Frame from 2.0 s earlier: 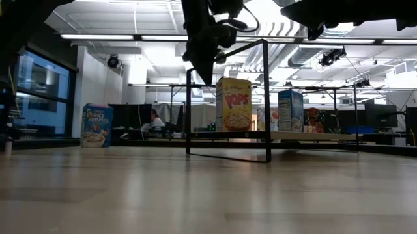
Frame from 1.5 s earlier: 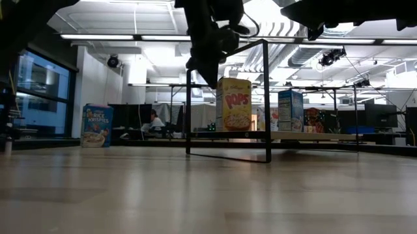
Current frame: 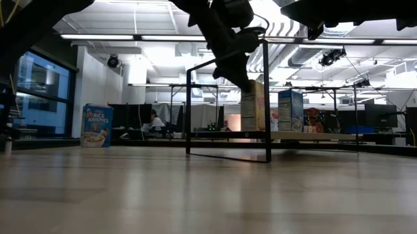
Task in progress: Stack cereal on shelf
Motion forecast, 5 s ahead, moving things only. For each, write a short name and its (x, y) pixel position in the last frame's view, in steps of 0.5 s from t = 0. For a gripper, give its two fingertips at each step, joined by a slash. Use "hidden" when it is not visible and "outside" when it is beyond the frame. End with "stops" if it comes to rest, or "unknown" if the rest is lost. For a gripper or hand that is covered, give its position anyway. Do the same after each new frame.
yellow Corn Pops cereal box: (253, 107) (258, 107) (264, 108) stops
blue Rice Krispies cereal box: (96, 125) (96, 125) (96, 125) (96, 125) (96, 125) (96, 125) (96, 125) (96, 125) (98, 123) (103, 119) (131, 96)
robot's left gripper: (247, 91)/(247, 91) (250, 89)/(250, 89) (253, 88)/(253, 88) (242, 80)/(242, 80) (220, 16)/(220, 16) (155, 35)/(156, 35) (111, 92)/(121, 94) (101, 98)/(112, 102) (97, 108)/(106, 115) (98, 116)/(104, 119) (135, 77)/(139, 77)
robot's right gripper: (280, 11)/(280, 11) (280, 11)/(280, 11) (280, 11)/(280, 11) (280, 12)/(280, 12) (280, 16)/(280, 16) (279, 15)/(279, 15) (280, 19)/(280, 19) stops

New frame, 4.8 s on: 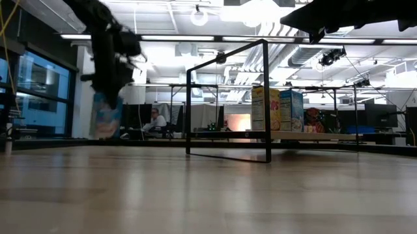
blue Rice Krispies cereal box: (106, 116) (169, 66) (227, 51) (259, 73) (272, 92) (278, 98) (279, 102) stops
robot's left gripper: (109, 106)/(113, 107) (173, 36)/(176, 34) (229, 38)/(232, 37) (258, 64)/(261, 63) (273, 81)/(276, 80) (273, 83)/(278, 82) (278, 79)/(285, 76) (257, 45)/(263, 42) (221, 40)/(221, 40) (187, 17)/(187, 17) (183, 18)/(183, 18)
robot's right gripper: (280, 20)/(280, 20) (280, 19)/(280, 19) (278, 6)/(278, 6) (281, 4)/(281, 4) (286, 1)/(286, 1) outside (287, 1)/(287, 1) (286, 2)/(286, 2) (284, 5)/(284, 5) (257, 43)/(257, 43) (248, 67)/(248, 67)

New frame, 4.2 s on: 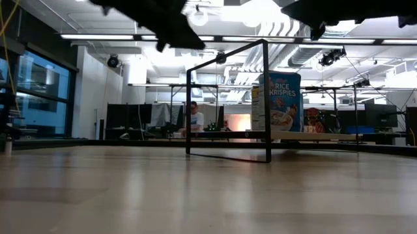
blue Rice Krispies cereal box: (280, 103) (280, 103) (281, 103) (284, 103) (299, 112) (313, 124) (313, 124) (313, 124) (313, 124) (333, 128) (353, 132)
robot's left gripper: (204, 47)/(204, 47) (182, 14)/(182, 14) (183, 18)/(183, 18) (183, 19)/(183, 19) stops
robot's right gripper: (279, 12)/(279, 12) (246, 52)/(246, 52) (250, 76)/(250, 76) (254, 82)/(254, 82) (270, 88)/(270, 88) (287, 97)/(287, 97) (328, 92)/(328, 92) (315, 103)/(315, 103) (307, 103)/(307, 103) (305, 122)/(305, 122) (356, 141)/(356, 141)

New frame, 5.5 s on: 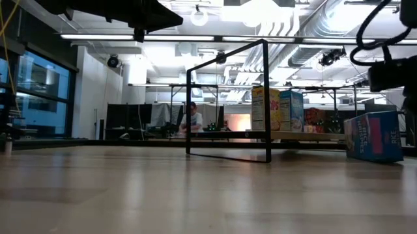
blue Rice Krispies cereal box: (373, 136) (373, 136) (373, 136) (373, 136) (373, 136) (376, 135) (371, 112) (331, 38) hidden (218, 1) (206, 8)
robot's left gripper: (183, 21)/(183, 21) (183, 21)/(183, 21) (182, 23)/(182, 23) (182, 24)/(182, 24) (182, 24)/(182, 24) (182, 27)/(182, 27) (182, 27)/(182, 27) (184, 13)/(184, 11) outside outside outside
robot's right gripper: outside (391, 67)/(391, 67) (367, 74)/(385, 81) (346, 92)/(378, 98) (351, 117)/(384, 115) (360, 137)/(389, 134) (374, 115)/(381, 113) (311, 19)/(315, 23) outside outside outside/(220, 9)

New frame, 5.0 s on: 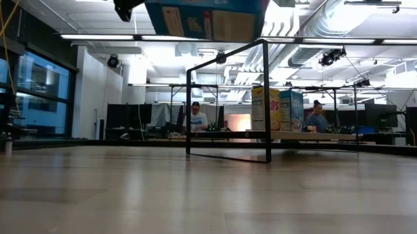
blue Rice Krispies cereal box: (206, 8) (253, 33) (232, 55) (230, 64) (224, 65) (212, 65) (203, 65) (204, 67) (193, 69) (149, 54) hidden
robot's left gripper: outside (165, 20)/outside (182, 57)/(173, 33) (181, 48)/(167, 23) (182, 46)/(162, 20) (185, 53)/(159, 13) (181, 73)/(157, 42) (184, 67)/(171, 45) (177, 68)/(167, 53) (128, 34)/(120, 19) outside
robot's right gripper: outside/(220, 9) (257, 23)/(253, 39) (234, 43)/(230, 57) (239, 57)/(236, 68) (236, 57)/(233, 68) (229, 58)/(227, 68) (213, 56)/(213, 66) (216, 58)/(215, 68) (228, 48)/(225, 66) (249, 13)/(244, 34) outside

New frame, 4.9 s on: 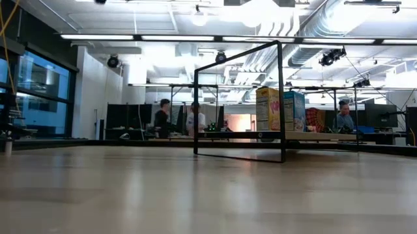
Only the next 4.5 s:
robot's right gripper: outside (184, 2)/(190, 8) outside outside outside outside outside outside outside (275, 22)/(278, 25)

